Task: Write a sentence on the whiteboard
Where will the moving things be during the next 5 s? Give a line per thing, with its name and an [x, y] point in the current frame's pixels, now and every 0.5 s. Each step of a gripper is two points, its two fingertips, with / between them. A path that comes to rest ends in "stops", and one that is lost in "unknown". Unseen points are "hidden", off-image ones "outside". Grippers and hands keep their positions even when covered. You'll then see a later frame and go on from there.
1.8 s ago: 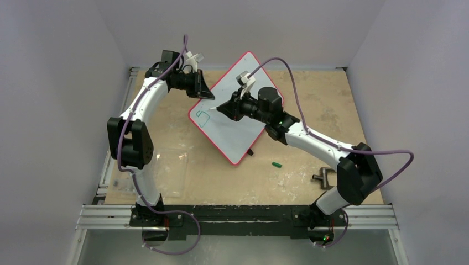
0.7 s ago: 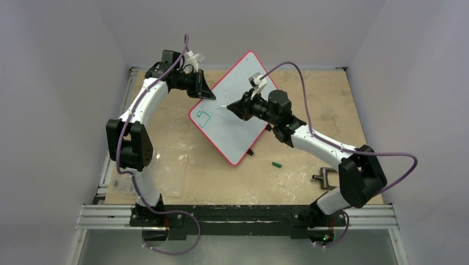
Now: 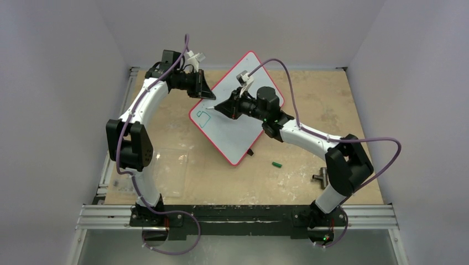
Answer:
white marker with green tip: [215, 108] [215, 107] [216, 103] [216, 102] [213, 99] [214, 103] [216, 107] [219, 112] [223, 107] [229, 106] [232, 109]
robot's right gripper: [216, 107]/[217, 107] [216, 106]/[217, 106] [218, 102]/[219, 102] [218, 101]/[218, 101] [214, 99]/[215, 99] [214, 101]/[215, 100] [219, 112]/[219, 112] [221, 111]/[222, 111] [222, 106]/[222, 106] [230, 106]/[230, 106] [234, 108]/[234, 108]

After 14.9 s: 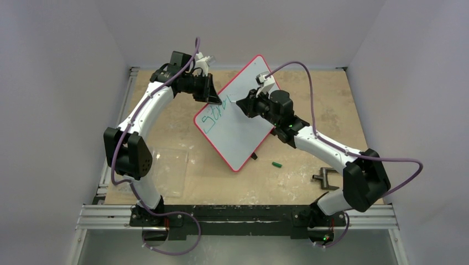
white marker with green tip: [237, 102] [235, 97] [235, 94] [239, 95] [241, 99] [244, 96] [249, 92] [247, 90] [246, 90] [244, 91] [243, 88]
robot's right gripper: [238, 102]/[238, 102] [236, 97]/[236, 97] [237, 93]/[238, 93] [240, 95]/[241, 95] [242, 99]/[243, 99] [246, 95]/[246, 95] [252, 91]/[252, 91] [249, 89]/[249, 88] [248, 89]/[249, 89] [246, 92]/[247, 91] [244, 86]/[244, 86]

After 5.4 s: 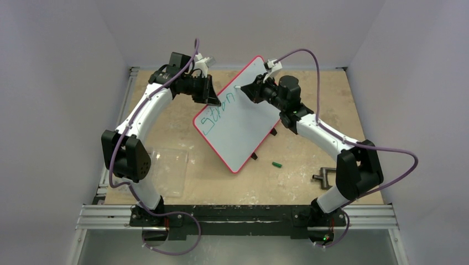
robot's right gripper: [242, 88]/[243, 88] [243, 92]/[243, 92] [244, 90]/[244, 90] [244, 85]/[244, 85] [244, 89]/[245, 89] [241, 98]/[241, 98] [241, 97]/[241, 97] [249, 90]/[250, 89] [251, 90]/[252, 90] [249, 87]/[250, 87] [249, 86]/[249, 86]

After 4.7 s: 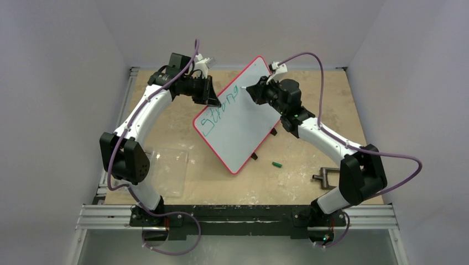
white marker with green tip: [247, 89] [248, 84] [247, 87] [248, 88] [250, 86] [250, 82] [251, 81] [252, 81] [254, 85] [253, 81] [251, 76]
robot's right gripper: [248, 88]/[249, 88] [249, 84]/[249, 84] [246, 86]/[247, 86] [249, 89]/[250, 89] [251, 83]/[251, 83] [252, 79]/[253, 79] [252, 77]/[252, 77] [254, 82]/[254, 82] [255, 86]/[256, 86] [254, 81]/[254, 81] [253, 75]/[253, 75]

